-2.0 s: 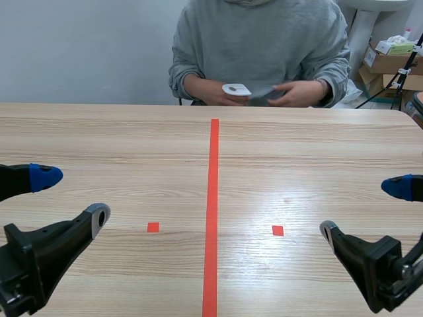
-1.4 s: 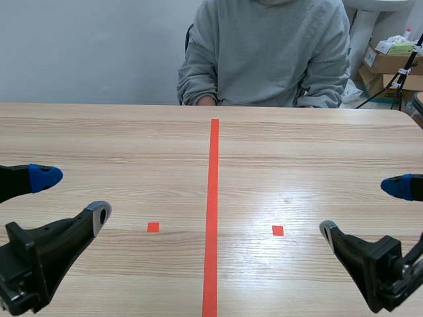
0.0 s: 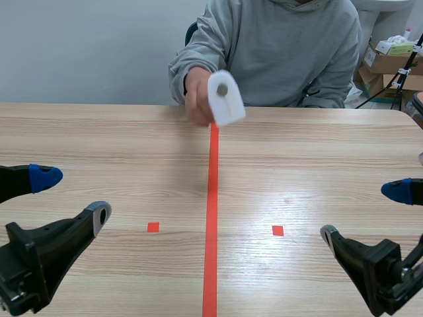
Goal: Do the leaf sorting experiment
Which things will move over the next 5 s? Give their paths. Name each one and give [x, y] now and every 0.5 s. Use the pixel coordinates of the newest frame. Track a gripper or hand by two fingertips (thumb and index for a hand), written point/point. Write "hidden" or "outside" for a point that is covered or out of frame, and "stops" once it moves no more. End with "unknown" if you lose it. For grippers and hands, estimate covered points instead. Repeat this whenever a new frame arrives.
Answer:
short white round-leaf card with yellow brick: [226, 98] [211, 186] [211, 186] [211, 186] [211, 186] [211, 186] [211, 186] [211, 186] [211, 187] [213, 189] [205, 183]
hand on the left: [217, 106]/[213, 122] [242, 168]/[189, 174] outside outside outside outside outside outside outside outside outside
robot's left gripper: [64, 177]/[105, 203] [64, 177]/[105, 203] [64, 177]/[105, 203] [64, 177]/[105, 203] [64, 177]/[105, 203] [94, 172]/[127, 200] [160, 166]/[183, 190] [205, 172]/[227, 198] [204, 177]/[226, 201] [213, 181]/[223, 192] [227, 182]/[227, 183]
robot's right gripper: [327, 232]/[382, 193] [327, 231]/[382, 193] [327, 231]/[382, 193] [327, 231]/[382, 193] [327, 231]/[382, 193] [327, 231]/[382, 193] [327, 231]/[382, 193] [327, 231]/[382, 193] [327, 220]/[382, 183] stops

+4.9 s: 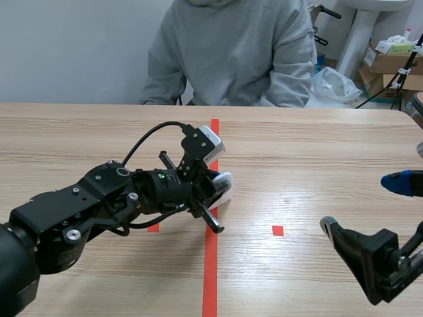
short white round-leaf card with yellow brick: [217, 190] [160, 156] [98, 134] [70, 147] [73, 159] stops
tall white narrow-leaf card with blue brick: hidden hidden hidden hidden hidden hidden hidden hidden [223, 85] [218, 133] [215, 155]
hand on the left: outside outside outside outside outside outside outside outside [231, 91]/[236, 96] [215, 149]/[230, 157] [208, 169]/[217, 189]
robot's left gripper: [227, 182]/[227, 183] [213, 161]/[213, 161] [79, 117]/[80, 117] [70, 131]/[70, 131] [76, 149]/[76, 149] [59, 146]/[98, 147] [44, 167]/[90, 169] [35, 184]/[90, 213] [49, 209]/[112, 250] [54, 217]/[118, 259] [54, 216]/[118, 258]
robot's right gripper: [327, 223]/[382, 185] [327, 224]/[382, 187] [328, 227]/[382, 189] [328, 227]/[382, 189] [328, 226]/[382, 189] [328, 226]/[382, 189] [329, 230]/[383, 193] [330, 235]/[384, 197] [330, 236]/[384, 198] [325, 242]/[376, 201] [325, 242]/[376, 200]

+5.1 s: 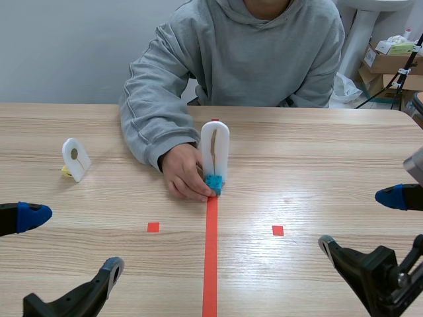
hand on the left: [207, 170]/[214, 193] [228, 114]/[224, 122] outside outside outside outside outside outside outside outside outside
robot's left gripper: [54, 216]/[118, 258] [54, 216]/[118, 258] [54, 216]/[118, 258] [54, 216]/[118, 258] [54, 216]/[118, 258] [54, 216]/[118, 258] [54, 216]/[118, 258] [79, 189]/[128, 229] [138, 179]/[171, 209] [186, 156]/[218, 180] [211, 151]/[242, 177]

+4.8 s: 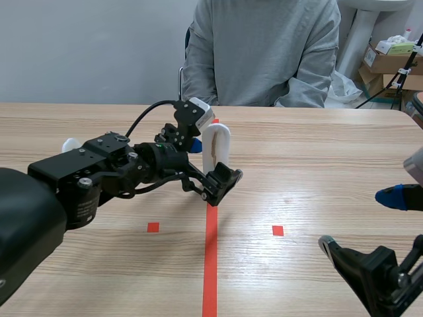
tall white narrow-leaf card with blue brick: [215, 159] [215, 159] [217, 161] [224, 167] [214, 172] [141, 170] [94, 167] [62, 166] [64, 170] stops
robot's left gripper: [206, 149]/[239, 171] [210, 150]/[241, 176] [223, 155]/[235, 164] [230, 157]/[230, 157] [236, 166]/[236, 166] [153, 156]/[153, 156] [84, 153]/[84, 153] [67, 158]/[67, 158] [58, 159]/[76, 160] [43, 172]/[87, 176] [27, 227]/[82, 248]

